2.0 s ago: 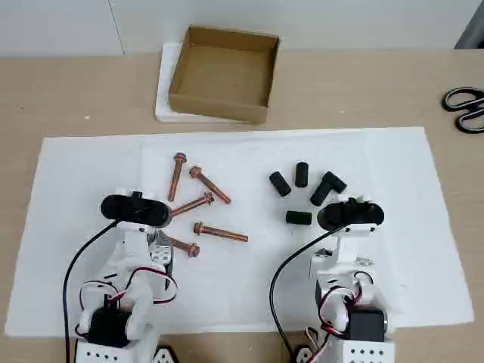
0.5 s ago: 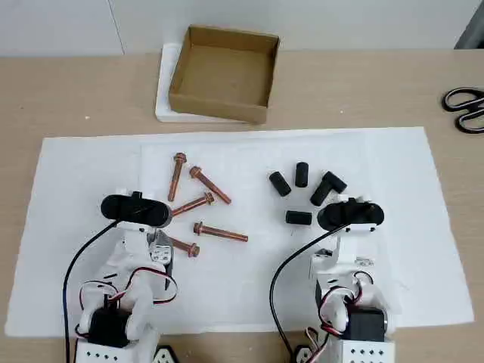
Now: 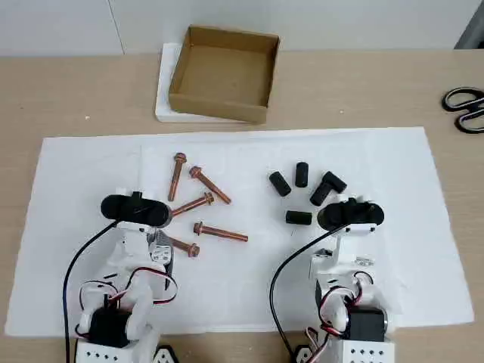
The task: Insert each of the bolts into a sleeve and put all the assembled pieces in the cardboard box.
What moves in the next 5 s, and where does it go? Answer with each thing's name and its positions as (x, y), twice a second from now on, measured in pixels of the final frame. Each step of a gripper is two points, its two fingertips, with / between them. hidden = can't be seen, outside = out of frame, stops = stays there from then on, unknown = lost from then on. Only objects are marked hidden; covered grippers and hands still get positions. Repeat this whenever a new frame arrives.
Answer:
left gripper: (160, 206)/(165, 207) (160, 206)/(165, 207) (164, 207)/(169, 209) (170, 210)/(175, 212) (153, 203)/(159, 205) (135, 183)/(141, 183) (130, 178)/(136, 179) (133, 185)/(140, 187) (139, 192)/(145, 195) (144, 195)/(150, 198) (144, 197)/(150, 200)
right gripper: (333, 208)/(339, 207) (333, 208)/(339, 207) (333, 208)/(339, 207) (333, 207)/(339, 206) (334, 202)/(340, 201) (342, 203)/(349, 202) (350, 200)/(356, 200) (338, 204)/(345, 202) (318, 208)/(324, 204) (299, 209)/(306, 202) (292, 218)/(301, 200)

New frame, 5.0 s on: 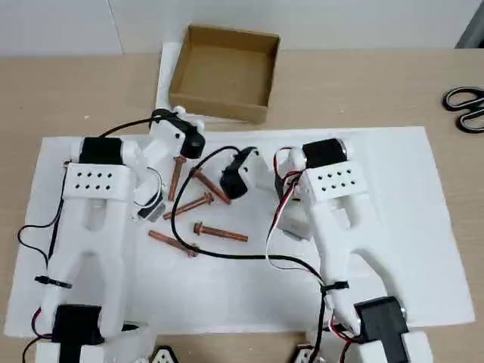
black sleeve: hidden hidden hidden hidden hidden hidden hidden hidden hidden (372, 215) (371, 227)
left gripper: (144, 197)/(150, 200) (132, 197)/(138, 200) (127, 197)/(133, 199) (120, 196)/(126, 198) (119, 198)/(125, 200) (119, 198)/(126, 200) (119, 198)/(126, 200) (124, 188)/(134, 190) (134, 171)/(146, 173) (144, 159)/(159, 160) (156, 161)/(173, 164)
right gripper: (292, 218)/(301, 200) (294, 224)/(301, 204) (294, 225)/(300, 206) (294, 226)/(298, 208) (296, 225)/(298, 210) (297, 224)/(299, 211) (298, 218)/(301, 206) (315, 213)/(321, 203) (341, 209)/(352, 206) (362, 209)/(378, 210) (363, 221)/(378, 223)

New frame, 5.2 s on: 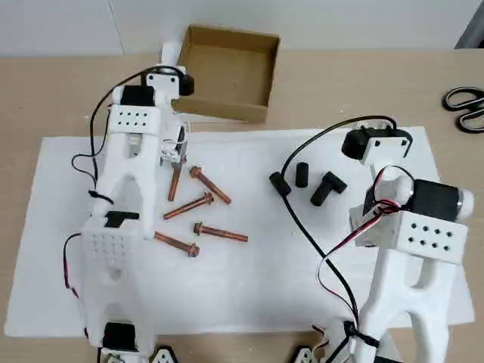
copper bolt: (176, 176) (176, 176) (176, 176) (176, 176) (179, 176) (181, 160) (169, 149) (182, 169) (186, 157) (189, 140) (204, 157)
black sleeve: (371, 232) (371, 232) (371, 232) (371, 232) (371, 232) hidden hidden (319, 212) (318, 214) hidden hidden
left gripper: (160, 163)/(178, 166) (175, 161)/(194, 165) (173, 163)/(192, 167) (172, 164)/(190, 167) (178, 163)/(187, 166) (180, 144)/(190, 146) (166, 132)/(176, 133) (175, 143)/(187, 142) (175, 127)/(188, 124) (174, 113)/(189, 108) (191, 128)/(207, 123)
right gripper: (363, 225)/(379, 228) (363, 225)/(379, 228) (363, 225)/(379, 228) (363, 225)/(379, 228) (363, 225)/(379, 228) (347, 221)/(363, 220) (327, 205)/(343, 202) (311, 214)/(327, 209) (299, 212)/(316, 206) (255, 207)/(270, 199) (234, 214)/(249, 204)

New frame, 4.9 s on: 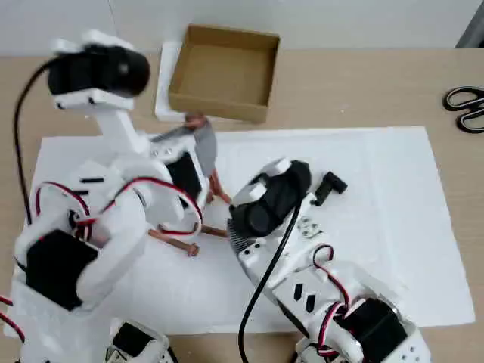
copper bolt: (203, 157) (208, 160) (212, 164) (217, 166) (218, 164) (219, 166) (220, 171) (224, 181) (229, 194) (233, 206) (242, 208)
left gripper: (190, 127)/(206, 122) (195, 132)/(211, 127) (200, 137)/(215, 133) (204, 141)/(220, 137) (205, 139)/(221, 135) (206, 141)/(222, 136) (208, 146)/(224, 141) (212, 160)/(228, 158) (217, 177)/(232, 177) (222, 194)/(237, 197) (219, 194)/(243, 203)
right gripper: (235, 214)/(250, 203) (230, 215)/(245, 204) (224, 216)/(239, 205) (220, 217)/(235, 205) (222, 215)/(236, 204) (228, 209)/(243, 199) (228, 209)/(243, 199) (228, 211)/(243, 200) (229, 213)/(244, 202) (229, 215)/(244, 204) (237, 215)/(252, 204)

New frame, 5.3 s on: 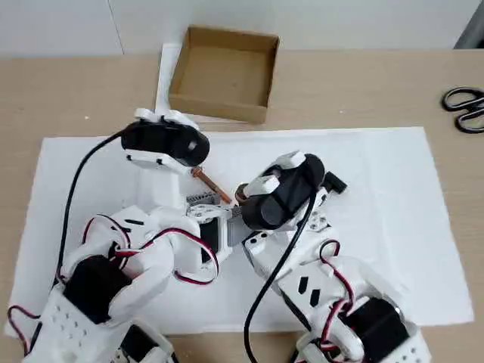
copper bolt: (248, 209) (244, 207) (265, 163) (265, 107) (255, 60) (249, 58) hidden hidden hidden hidden (273, 92)
black sleeve: hidden hidden (275, 150) (266, 110) (255, 62) (249, 61) hidden hidden hidden hidden (274, 103)
cardboard box: (225, 74) (225, 74) (225, 74) (225, 74) (225, 74) (225, 74) (225, 74) (234, 69) (239, 72) (241, 76) (242, 76)
left gripper: (217, 194)/(247, 207) (195, 168)/(203, 169) (131, 158)/(138, 158) (96, 163)/(104, 162) (90, 168)/(98, 167) (89, 178)/(96, 177) (84, 197)/(91, 197) (83, 201)/(90, 201) (83, 202)/(90, 201) (85, 203)/(92, 202) (89, 206)/(96, 205)
right gripper: (242, 215)/(257, 204) (237, 209)/(252, 199) (257, 165)/(272, 158) (257, 106)/(271, 101) (247, 59)/(261, 56) (242, 57)/(256, 54) (240, 59)/(259, 55) (240, 58)/(264, 55) (253, 73)/(277, 70) (275, 90)/(298, 88) (305, 107)/(327, 107)

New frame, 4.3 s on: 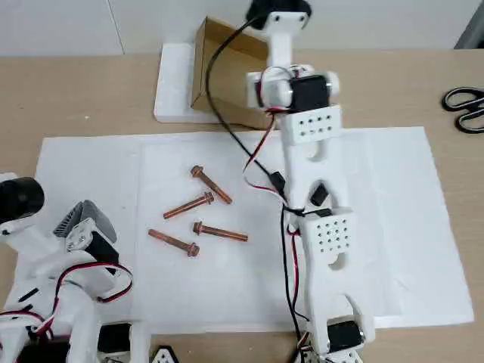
black sleeve: (280, 184) (280, 184) (280, 184) (280, 184) (280, 184) (280, 184) (280, 183) (281, 183) (284, 176) (309, 174) (352, 210)
left gripper: (83, 202)/(90, 201) (88, 205)/(94, 204) (89, 206)/(96, 205) (90, 209)/(97, 208) (92, 214)/(99, 212) (92, 215)/(99, 213) (92, 215)/(99, 213) (92, 215)/(99, 213) (93, 215)/(100, 213) (112, 213)/(118, 212) (142, 206)/(149, 205)
right gripper: (262, 84)/(286, 81) (293, 100)/(315, 99) (308, 138)/(329, 138) (298, 166)/(319, 164) (275, 174)/(295, 167) (269, 181)/(288, 172) (270, 183)/(287, 175) (273, 184)/(286, 177) (276, 177)/(289, 171) (300, 171)/(313, 166) (343, 204)/(358, 203)

